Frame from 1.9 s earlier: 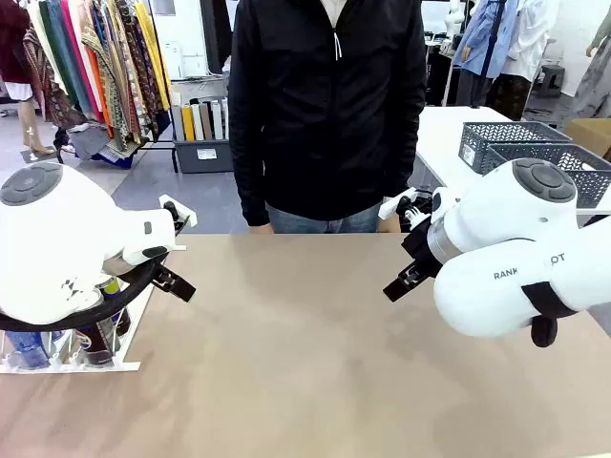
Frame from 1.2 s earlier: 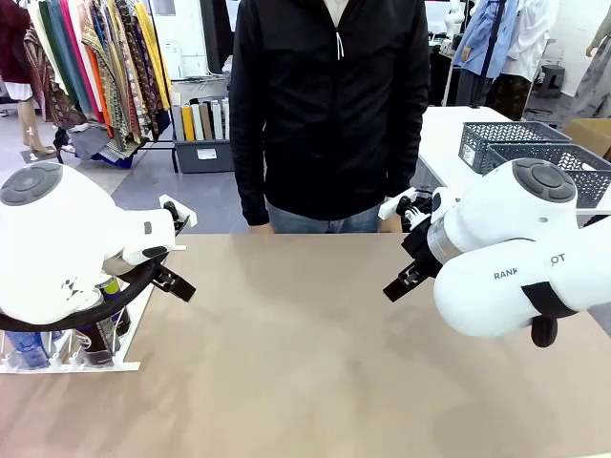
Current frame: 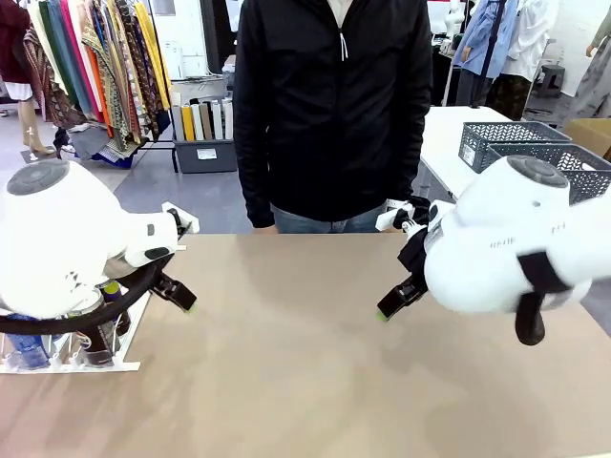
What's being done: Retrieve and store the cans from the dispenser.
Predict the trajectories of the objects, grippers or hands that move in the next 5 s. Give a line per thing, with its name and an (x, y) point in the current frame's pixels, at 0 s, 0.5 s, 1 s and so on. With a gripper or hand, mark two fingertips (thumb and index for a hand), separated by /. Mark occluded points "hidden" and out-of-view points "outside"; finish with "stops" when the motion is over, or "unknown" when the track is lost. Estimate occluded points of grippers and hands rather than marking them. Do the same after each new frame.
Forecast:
gray perforated plastic basket: (546, 176) (546, 176) (546, 176) (546, 176) (546, 176) (542, 198) (501, 270) (501, 289) stops
hand on the left: (278, 250)/(271, 263) (326, 243)/(319, 257) (411, 212)/(411, 227) (523, 158)/(539, 178) (527, 166)/(545, 177) (500, 175)/(518, 191) (425, 212)/(425, 238) (426, 229)/(426, 257) (397, 205)/(393, 236) (310, 236)/(304, 255) (258, 254)/(251, 266)
hand on the right: (384, 238)/(391, 251) (402, 230)/(411, 238) (438, 198)/(447, 195) (487, 146)/(498, 135) (495, 150)/(499, 143) (487, 160)/(503, 152) (492, 211)/(516, 210) (496, 229)/(523, 231) (495, 207)/(528, 227) (426, 226)/(443, 240) (385, 240)/(393, 252)
robot's left gripper: (191, 313)/(160, 294) (175, 261)/(160, 268) outside outside outside (2, 278)/outside (85, 298)/(50, 297) (93, 303)/(56, 302) (103, 319)/(61, 317) (108, 319)/(62, 319) (112, 321)/(70, 321)
robot's right gripper: (412, 301)/(380, 318) (448, 268)/(434, 244) outside outside outside stops

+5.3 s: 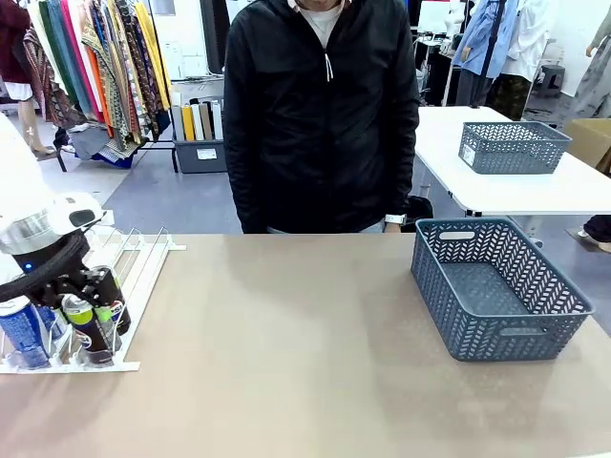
black Pepsi can: (89, 328) (75, 305) (51, 260) (21, 198) (34, 202) (163, 246) (291, 290) (291, 295) (292, 299) stops
black Pepsi can: (106, 302) (106, 304) (101, 313) (92, 327) stops
hand on the right: (386, 246)/(393, 258) (380, 241)/(388, 252) (383, 238)/(391, 249) (392, 237)/(401, 249) (378, 236)/(387, 247) (386, 233)/(395, 245) (394, 231)/(403, 242) (418, 235)/(427, 246) (418, 236)/(427, 247) (403, 233)/(411, 244) (396, 232)/(405, 243)
robot's left gripper: (106, 322)/(74, 321) (103, 319)/(71, 319) (53, 246)/(16, 245) (21, 186)/outside (50, 193)/(13, 192) (243, 241)/(215, 234) (301, 290)/(277, 277) (300, 297)/(278, 285) (303, 300)/(280, 288) (309, 295)/(276, 277) (284, 239)/(244, 229)

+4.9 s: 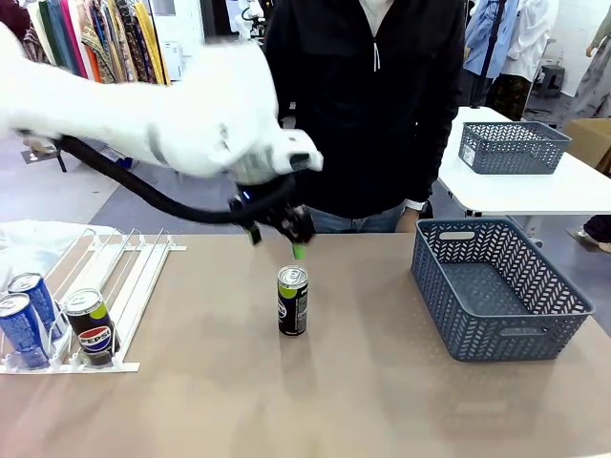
black Pepsi can: (292, 301) (292, 301) (292, 301) (382, 242) (442, 232) (482, 256) stops
hand on the left: outside (320, 216)/(309, 239) (321, 281)/(270, 305) (395, 221)/(387, 246) (447, 209)/(457, 232) (484, 230)/(494, 249) (333, 220)/(332, 233) (259, 248)/(252, 261) outside outside outside
hand on the right: (397, 232)/(406, 243) (393, 231)/(402, 242) (398, 229)/(407, 239) (399, 226)/(408, 237) (401, 226)/(409, 234) (402, 226)/(411, 232) (383, 232)/(392, 243) (372, 236)/(382, 247) stops
robot's left gripper: (298, 261)/(260, 248) (129, 171)/(85, 182) outside outside outside outside (63, 289)/(16, 297) (70, 291)/(24, 294) (99, 297)/(49, 298) (111, 307)/(60, 308) (116, 314)/(66, 314)

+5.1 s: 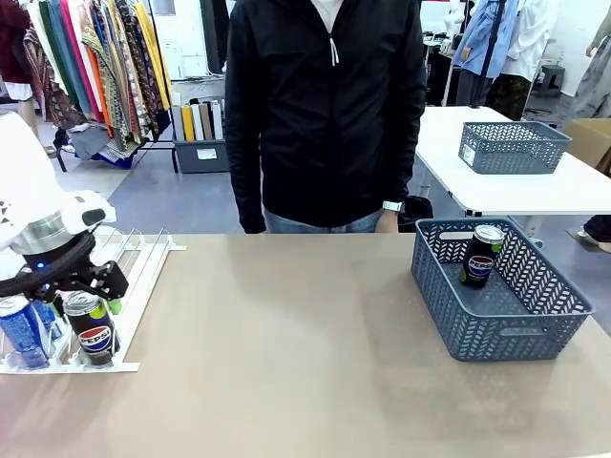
black Pepsi can: (92, 327) (91, 327) (83, 315) (58, 268) (38, 227) (61, 236) (163, 258) (265, 280) (303, 292) (299, 296) (296, 300)
hand on the left: outside outside (289, 244)/(283, 257) (292, 243)/(285, 257) (293, 244)/(287, 257) (294, 245)/(287, 259) outside outside outside outside (318, 236)/(304, 250)
hand on the right: (377, 236)/(387, 247) (390, 236)/(399, 248) (399, 239)/(407, 250) stops
robot's left gripper: (116, 314)/(67, 315) (109, 322)/(74, 322) (107, 321)/(75, 321) (71, 255)/(33, 253) (49, 218)/(9, 216) (77, 225)/(39, 220) (288, 229)/(260, 219) (320, 288)/(296, 274) (311, 303)/(287, 288) (318, 291)/(284, 272) (255, 203)/(211, 198)

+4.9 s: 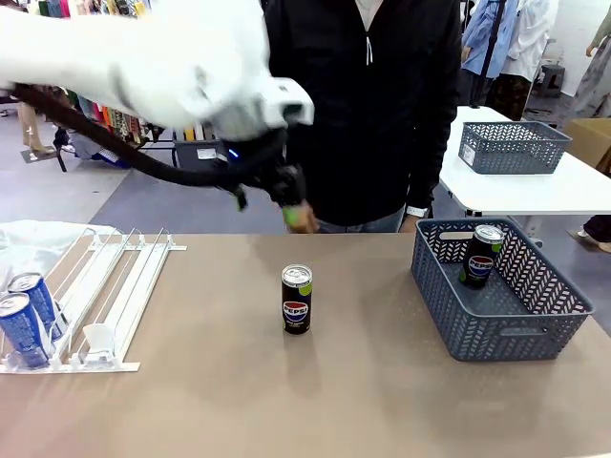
gray perforated plastic basket: (501, 289) (501, 289) (501, 289) (501, 289) (501, 289) (501, 289) (501, 289) (501, 289) (501, 289) (501, 289) (512, 274)
black Pepsi can: (482, 256) (482, 256) (482, 256) (482, 256) (482, 256) (482, 256) (482, 256) (482, 256) (482, 256) (482, 256) (488, 241)
black Pepsi can: (296, 300) (296, 300) (360, 291) (440, 281) (472, 277) (472, 277) (472, 277) (472, 277) (472, 277) (472, 277) (487, 260)
hand on the left: (318, 227)/(309, 239) (319, 271)/(281, 290) (379, 269)/(355, 287) (453, 255)/(454, 271) (440, 249)/(447, 263) (368, 247)/(369, 261) (296, 246)/(292, 259) (275, 242)/(269, 255) (289, 236)/(282, 249) (359, 214)/(354, 224) (416, 212)/(420, 228)
hand on the right: (400, 238)/(409, 249) (400, 234)/(409, 246) (399, 230)/(408, 241) (398, 224)/(406, 236) (392, 224)/(400, 236) (382, 228)/(391, 239) (373, 231)/(383, 243) (379, 232)/(389, 240) (395, 229)/(406, 232) (467, 214)/(481, 215) (497, 207)/(516, 207)
robot's left gripper: (282, 220)/(239, 209) (86, 181)/(56, 213) outside outside outside outside outside (5, 292)/outside (30, 314)/outside (48, 320)/outside (49, 323)/outside

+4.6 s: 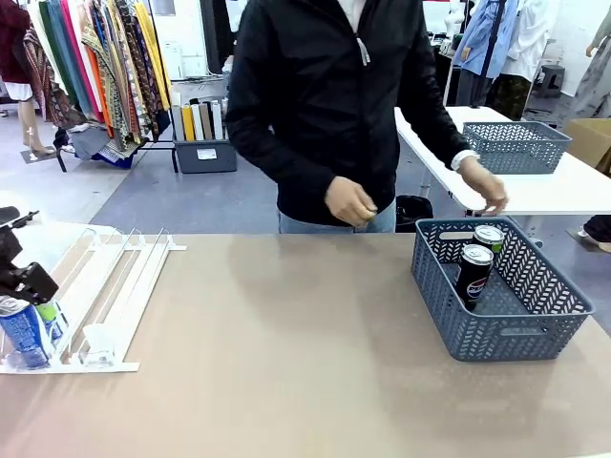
gray perforated plastic basket: (501, 289) (515, 271) (536, 232) (550, 184) (549, 176) stops
black Pepsi can: (482, 256) (489, 237) (508, 206) (521, 171) (520, 163) (527, 162) stops
black Pepsi can: (472, 277) (491, 256) (524, 221) (547, 179) (548, 171) (554, 170) stops
blue drink can: (23, 330) (23, 330) (22, 331) (20, 331) (9, 303) hidden hidden hidden (216, 206) (306, 265) (316, 292)
blue drink can: (37, 306) (37, 306) (37, 306) (37, 306) (37, 310) (28, 325) (22, 333) stops
hand on the left: (376, 209)/(371, 219) (426, 213)/(432, 230) (490, 200)/(502, 218) (538, 174)/(552, 183) (547, 169)/(559, 177) (480, 189)/(483, 200) (339, 230)/(333, 243) outside outside outside outside
hand on the right: (484, 210)/(499, 211) (501, 206)/(520, 206) (513, 185)/(531, 181) (506, 155)/(517, 146) (503, 150)/(513, 143) (469, 169)/(481, 168) (412, 214)/(423, 222) (384, 237)/(394, 247) (372, 239)/(382, 249) (388, 226)/(397, 229) (421, 180)/(427, 179)
robot's left gripper: (50, 321)/(1, 324) (49, 323)/outside (44, 324)/(3, 326) (37, 324)/(5, 326) (18, 301)/outside outside outside outside (214, 200)/(190, 193) (318, 270)/(300, 256) (323, 296)/(308, 280)

